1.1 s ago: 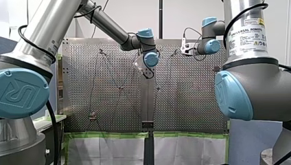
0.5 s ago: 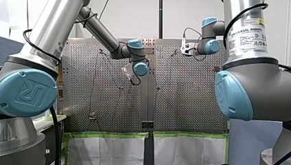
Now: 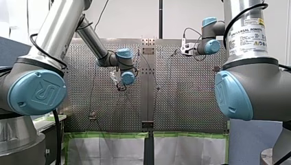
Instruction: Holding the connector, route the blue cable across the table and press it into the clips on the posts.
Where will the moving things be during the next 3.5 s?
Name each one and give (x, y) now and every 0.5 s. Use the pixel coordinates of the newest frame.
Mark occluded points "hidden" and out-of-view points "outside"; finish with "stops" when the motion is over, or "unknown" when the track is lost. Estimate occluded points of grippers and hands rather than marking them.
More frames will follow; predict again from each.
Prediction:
robot's left gripper: (131, 67) (133, 73) (135, 78) (132, 86) (127, 90) stops

